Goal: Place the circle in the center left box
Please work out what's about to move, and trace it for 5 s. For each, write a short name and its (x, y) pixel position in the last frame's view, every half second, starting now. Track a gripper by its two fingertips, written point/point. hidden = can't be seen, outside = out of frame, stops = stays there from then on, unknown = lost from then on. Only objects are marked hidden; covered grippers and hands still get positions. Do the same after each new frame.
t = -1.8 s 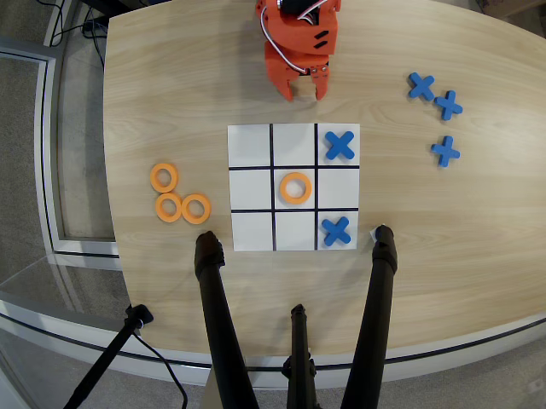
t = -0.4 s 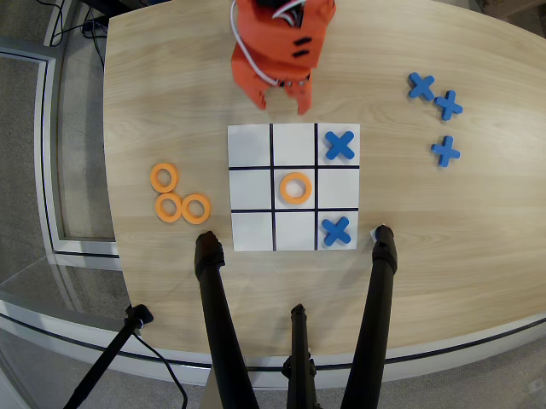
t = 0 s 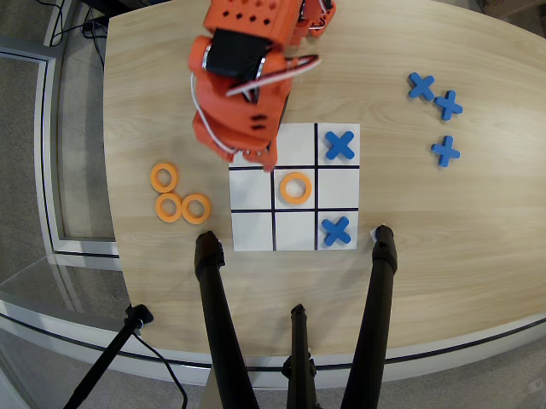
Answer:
orange ring: (196, 209) (196, 209) hidden hidden hidden hidden hidden hidden (291, 188) (305, 188) (322, 187)
gripper: (236, 162)/(265, 171) (209, 200)/(234, 211) (195, 204)/(217, 216) (195, 202)/(216, 215) (198, 201)/(219, 214) (203, 194)/(224, 206) (207, 193)/(210, 195) (212, 190)/(214, 191) (290, 194)/(294, 194) (365, 177)/(369, 176) (354, 185)/(357, 185)

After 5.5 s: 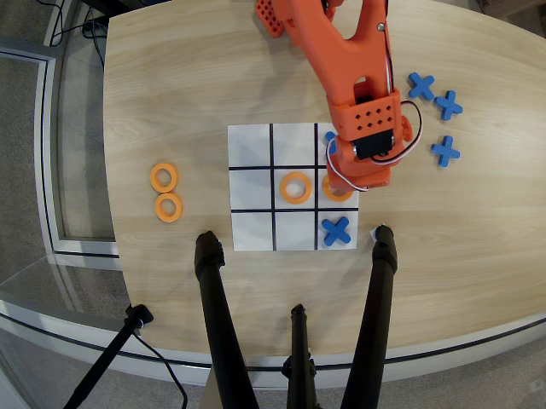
gripper: (348, 184)/(351, 184) (348, 183)/(352, 182) (348, 205)/(365, 203) (314, 136)/(332, 136) (307, 104)/(307, 104) (302, 106)/(302, 106) (287, 96)/(287, 96) (219, 24)/(219, 24) (221, 9)/(221, 9) stops

